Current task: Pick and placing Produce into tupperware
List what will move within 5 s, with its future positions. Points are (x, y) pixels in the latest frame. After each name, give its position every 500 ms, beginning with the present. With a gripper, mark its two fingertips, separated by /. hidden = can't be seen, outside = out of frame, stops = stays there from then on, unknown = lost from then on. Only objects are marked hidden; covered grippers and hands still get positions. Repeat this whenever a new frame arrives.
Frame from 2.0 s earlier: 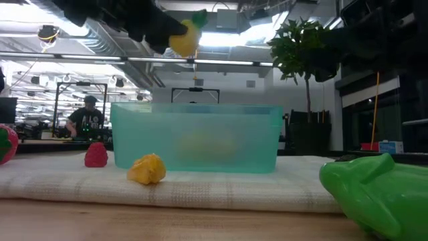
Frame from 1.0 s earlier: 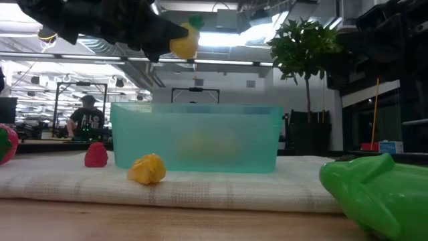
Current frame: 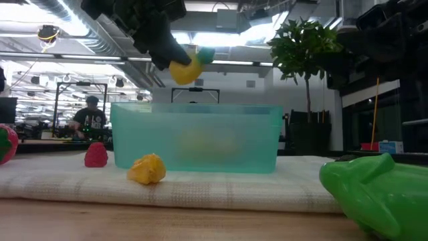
yellow toy pineapple: (189, 67) (185, 100) (179, 124) (173, 132) (167, 140) (167, 143) stops
robot's left gripper: (190, 70)/(186, 63) (188, 98)/(184, 92) (178, 125)/(172, 120) (179, 127)/(173, 118) (181, 127)/(173, 117) (195, 100)/(185, 88) (181, 54)/(162, 36) (137, 37)/(103, 12) (127, 27)/outside stops
robot's right gripper: (335, 32)/(312, 50) (335, 33)/(312, 51) (335, 37)/(312, 54) (335, 38)/(312, 56) (335, 39)/(312, 56) (335, 39)/(312, 57) (322, 23)/(300, 39) (318, 38)/(294, 53) (351, 33)/(323, 54) (358, 50)/(328, 69) (381, 101)/(343, 114)

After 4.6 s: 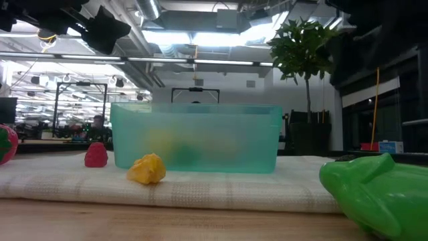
dark toy avocado: (350, 163) (350, 163) (350, 163) (350, 163) (353, 163) (354, 163) (345, 149) (324, 83) (313, 57) (302, 30) (276, 26)
robot's right gripper: (365, 60)/(332, 76) (379, 112)/(340, 123) (369, 152)/(330, 156) (374, 169)/(332, 169) (363, 168)/(338, 170) (358, 168)/(342, 169) (352, 148)/(338, 151) (326, 77)/(316, 82) (308, 33)/(300, 40) outside/(294, 6) (261, 14)/(257, 21)

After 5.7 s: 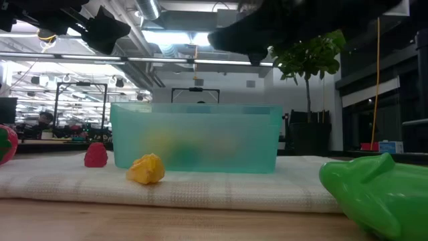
dark toy avocado: (222, 40) (236, 60) (233, 79) (225, 100) (215, 119) (213, 130) hidden hidden hidden hidden hidden
robot's right gripper: (214, 33)/(212, 39) (237, 57)/(233, 62) (235, 61)/(231, 65) (222, 95)/(220, 97) (213, 111)/(212, 112) (212, 117)/(211, 117) (212, 117)/(210, 118) (205, 106)/(204, 108) (207, 59)/(206, 64) (223, 39)/(220, 45) (222, 35)/(220, 43)

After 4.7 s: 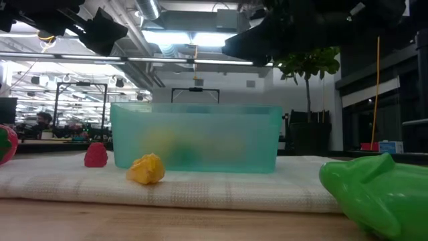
red toy strawberry: (2, 144) (2, 144) (2, 144) (2, 144) (2, 144) (2, 144) (2, 144) (2, 144) (2, 144) (2, 144) (5, 136)
robot's left gripper: (124, 30)/(84, 1) (126, 30)/(87, 2) (121, 45)/(71, 18) (89, 35)/(18, 7) (67, 95)/outside (56, 113)/outside (56, 113)/outside (43, 124)/outside (29, 152)/outside (24, 153)/outside (12, 154)/outside

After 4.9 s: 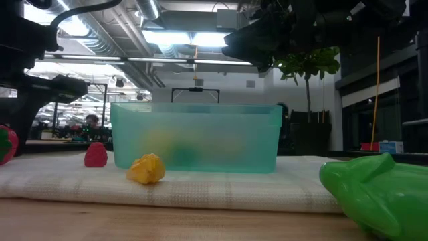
red toy strawberry: (2, 144) (18, 104) (35, 64) (72, 1) (66, 7) (89, 20) (108, 35) (128, 48) (159, 58) (179, 67) (179, 75)
robot's left gripper: (12, 154)/outside (11, 150)/outside (51, 81)/(9, 73) (88, 1)/outside (84, 8)/outside (92, 12)/outside (121, 37)/(111, 27) (136, 54)/(129, 45) (169, 66)/(164, 59) (188, 71)/(183, 64) (184, 84)/(179, 77)
robot's right gripper: (222, 37)/(220, 47) (222, 37)/(221, 47) (222, 38)/(221, 47) (223, 38)/(220, 46) (223, 38)/(221, 46) (223, 38)/(221, 47) (223, 38)/(221, 47) (232, 36)/(230, 44) (243, 39)/(241, 47) (244, 41)/(241, 49) (246, 43)/(243, 52)

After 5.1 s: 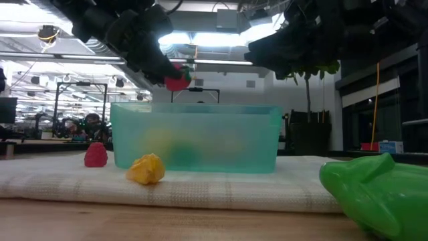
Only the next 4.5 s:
red toy strawberry: (177, 77) (178, 101) hidden hidden hidden hidden hidden hidden hidden hidden
robot's left gripper: (183, 84)/(178, 77) (184, 108)/(179, 103) (184, 122)/(179, 119) (188, 102)/(184, 97) (172, 52)/(161, 42) (145, 23)/(122, 6) (120, 8)/outside (118, 8)/outside (114, 27)/(79, 3) (99, 100)/(66, 92)
robot's right gripper: (247, 43)/(243, 52) (248, 46)/(244, 56) (248, 47)/(244, 57) (248, 46)/(244, 56) (262, 25)/(254, 40) outside outside outside outside outside

